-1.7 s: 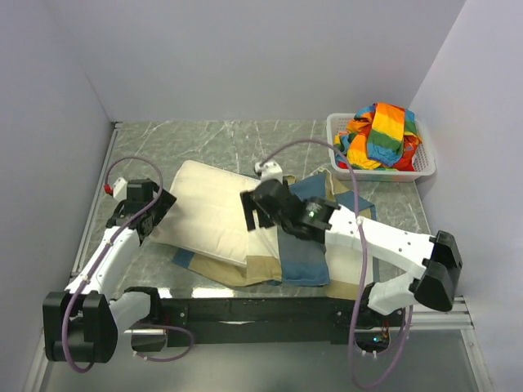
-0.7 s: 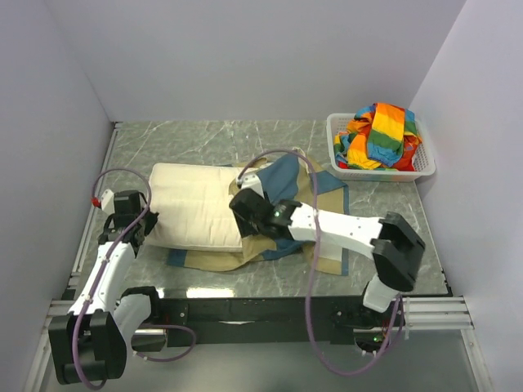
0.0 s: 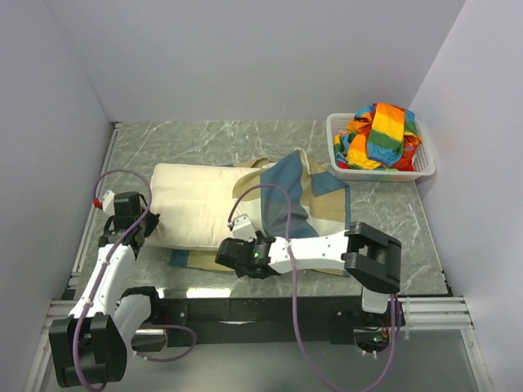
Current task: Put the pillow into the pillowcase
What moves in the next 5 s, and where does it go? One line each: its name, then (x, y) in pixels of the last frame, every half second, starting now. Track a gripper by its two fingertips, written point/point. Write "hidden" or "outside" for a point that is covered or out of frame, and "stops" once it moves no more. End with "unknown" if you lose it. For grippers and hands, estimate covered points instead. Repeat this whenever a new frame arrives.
cream pillow: (214, 207) (217, 211) (220, 214) (220, 214) (220, 214) (221, 213) (241, 172) (250, 165) (256, 167) (258, 165) (251, 139)
blue, tan and cream checked pillowcase: (279, 219) (281, 231) (285, 237) (289, 232) (289, 231) (289, 231) (290, 229) (291, 231) (292, 233) (296, 234) (236, 195)
robot's left gripper: (156, 218)/(156, 218) (157, 216)/(157, 216) (165, 212)/(165, 212) (155, 223)/(172, 203) (124, 196)/(136, 172) (128, 190)/(140, 167) (131, 194)/(138, 177) (176, 225)/(186, 204) (182, 229)/(190, 208) (208, 214)/(210, 210) (155, 75)/(155, 75)
robot's right gripper: (244, 264)/(261, 257) (234, 257)/(234, 257) (228, 250)/(228, 250) (218, 245)/(243, 227) (196, 253)/(210, 228) (203, 240)/(206, 233) (229, 167)/(229, 167) (243, 167)/(243, 167) (253, 161)/(253, 161) (259, 160)/(259, 160) (259, 133)/(259, 133)

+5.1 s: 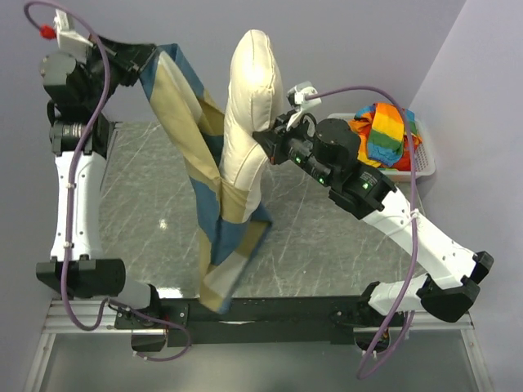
cream pillow: (248, 129) (253, 120) (225, 110) (218, 196) (224, 181) (222, 191) (217, 187) (209, 172) (187, 130) (190, 105) (212, 108)
blue, tan and cream checked pillowcase: (212, 180) (240, 180) (241, 172) (274, 207) (266, 200) (263, 202) (257, 200) (248, 196) (216, 174) (216, 156) (239, 152)
robot's left gripper: (155, 45)/(155, 45) (212, 45)/(212, 45) (154, 86)/(154, 86) (163, 200)/(163, 200) (164, 198)/(164, 198) (163, 202)/(163, 202) (162, 202)/(162, 202) (154, 177)/(154, 177) (132, 90)/(132, 90) (142, 29)/(142, 29) (188, 43)/(188, 43)
robot's right gripper: (256, 132)/(256, 132) (252, 119)/(252, 119) (208, 136)/(208, 136) (202, 229)/(215, 216) (233, 175)/(255, 171) (231, 192)/(257, 182) (250, 169)/(272, 164) (262, 165)/(262, 165) (244, 124)/(244, 124) (250, 110)/(250, 110) (274, 99)/(274, 99)

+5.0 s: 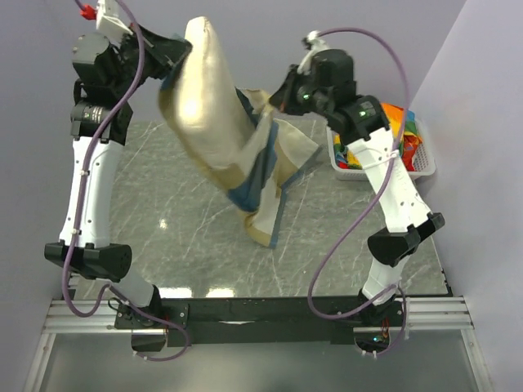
cream pillow: (213, 106) (193, 133) (223, 153) (250, 175) (253, 208) (263, 212) (268, 212) (268, 212) (270, 212) (277, 205) (277, 208)
blue, tan and cream checked pillowcase: (243, 153) (189, 140) (233, 162) (272, 184) (270, 208) (272, 212) stops
robot's left gripper: (187, 43)/(187, 43) (132, 17)/(132, 17) (127, 53)/(127, 53) (196, 145)/(196, 145) (186, 190)/(186, 190) (231, 198)/(231, 198) (168, 222)/(174, 210) (153, 218)/(168, 196) (160, 224)/(174, 203) (160, 208)/(176, 189) (166, 197)/(177, 184)
robot's right gripper: (269, 100)/(269, 100) (241, 118)/(241, 118) (251, 116)/(251, 116) (261, 132)/(261, 132) (253, 219)/(253, 219) (252, 208)/(252, 208) (231, 205)/(241, 202) (200, 211)/(225, 197) (213, 227)/(224, 217) (226, 206)/(226, 206) (232, 200)/(232, 200)

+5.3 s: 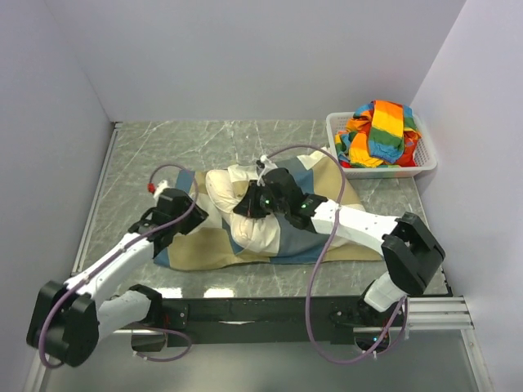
robot's left gripper: (198, 220)/(207, 214) (224, 236)/(234, 231) (235, 235)/(235, 235) (215, 238)/(215, 238) (210, 242)/(210, 242) (209, 243)/(219, 237) (215, 250)/(225, 243) (221, 246)/(221, 246) (223, 239)/(223, 239) (219, 239)/(219, 239) (217, 242)/(217, 242)
robot's right gripper: (236, 209)/(236, 209) (241, 212)/(241, 212) (243, 212)/(243, 212) (250, 219)/(250, 219) (233, 235)/(233, 235) (230, 235)/(230, 235) (231, 234)/(231, 234) (233, 231)/(233, 231) (233, 201)/(233, 201) (226, 209)/(235, 209) (216, 233)/(235, 222)

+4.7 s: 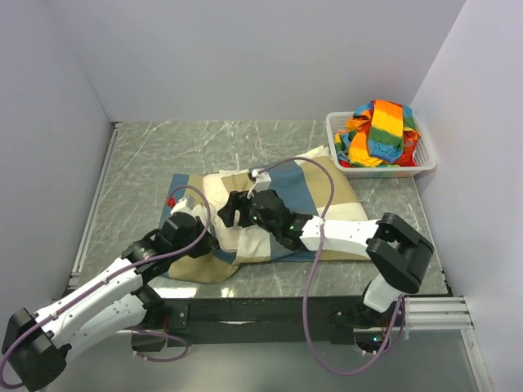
cream pillow: (275, 212) (275, 213) (269, 214) (266, 213) (269, 217) (270, 219) (270, 220) (270, 219) (270, 218) (275, 220) (282, 228)
blue, tan and cream checked pillowcase: (266, 216) (265, 217) (258, 218) (257, 219) (257, 223) (255, 226) (253, 226) (253, 226) (253, 224) (257, 225) (261, 232)
robot's left gripper: (219, 242)/(219, 242) (212, 240)/(212, 240) (207, 224)/(207, 224) (212, 216)/(212, 216) (215, 237)/(218, 235) (189, 224)/(200, 214) (200, 227)/(211, 220) (208, 233)/(209, 232) (203, 227)/(203, 227) (206, 222)/(206, 222) (216, 222)/(216, 222)
robot's right gripper: (219, 212)/(238, 208) (225, 231)/(226, 230) (216, 233)/(216, 233) (214, 230)/(218, 229) (228, 236)/(243, 231) (210, 212)/(227, 205) (218, 216)/(227, 213) (213, 217)/(227, 212) (199, 211)/(222, 200) (221, 210)/(221, 210) (235, 215)/(235, 215)

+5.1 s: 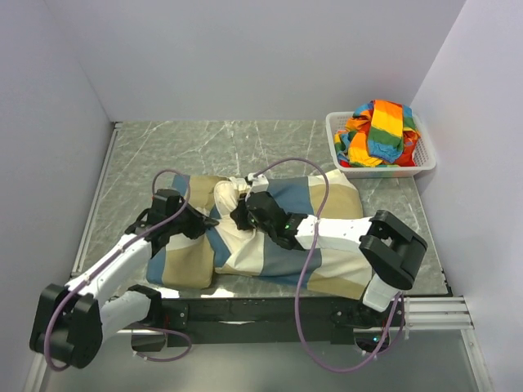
cream pillow: (283, 229) (288, 236) (284, 242) (281, 244) (278, 246) (278, 247) (278, 247) (279, 247) (281, 247) (280, 250) (276, 249)
blue, tan and cream checked pillowcase: (261, 233) (269, 235) (263, 242) (261, 243) (259, 244) (256, 245) (255, 245) (258, 245) (260, 244) stops
robot's left gripper: (214, 222)/(214, 222) (190, 229)/(190, 229) (196, 209)/(196, 209) (194, 206)/(194, 206) (190, 221)/(191, 220) (179, 197)/(196, 190) (198, 213)/(217, 214) (199, 223)/(212, 225) (205, 202)/(205, 202) (210, 175)/(210, 175) (206, 177)/(206, 177)
robot's right gripper: (235, 214)/(235, 214) (244, 213)/(244, 213) (234, 226)/(234, 226) (227, 223)/(227, 223) (226, 218)/(226, 218) (226, 218)/(226, 218) (226, 219)/(226, 219) (226, 219)/(226, 219) (227, 227)/(227, 227) (219, 229)/(219, 229) (226, 201)/(226, 201)

